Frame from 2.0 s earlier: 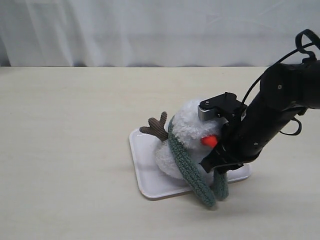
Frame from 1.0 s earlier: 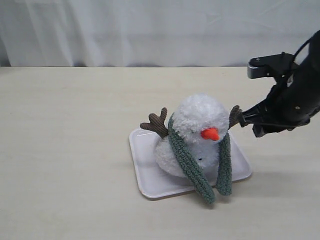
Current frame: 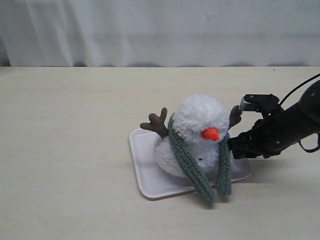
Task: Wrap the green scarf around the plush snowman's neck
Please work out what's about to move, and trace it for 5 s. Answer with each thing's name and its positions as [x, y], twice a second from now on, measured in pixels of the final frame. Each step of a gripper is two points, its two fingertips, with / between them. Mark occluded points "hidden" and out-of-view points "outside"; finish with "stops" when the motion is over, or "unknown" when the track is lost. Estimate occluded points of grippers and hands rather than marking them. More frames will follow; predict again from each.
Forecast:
white plush snowman: [193, 135] [187, 130] [183, 122] [183, 119] stops
green scarf: [200, 160] [193, 155] [188, 148] [188, 145] stops
white tray: [186, 157] [183, 152] [181, 145] stops
robot's right gripper: [234, 155]/[250, 154] [236, 158]/[240, 157] [233, 153]/[237, 154] [233, 153]/[238, 154] [229, 151]/[242, 153] [240, 126]/[254, 127] [265, 93]/[267, 93] [305, 65]/[307, 64] outside outside outside

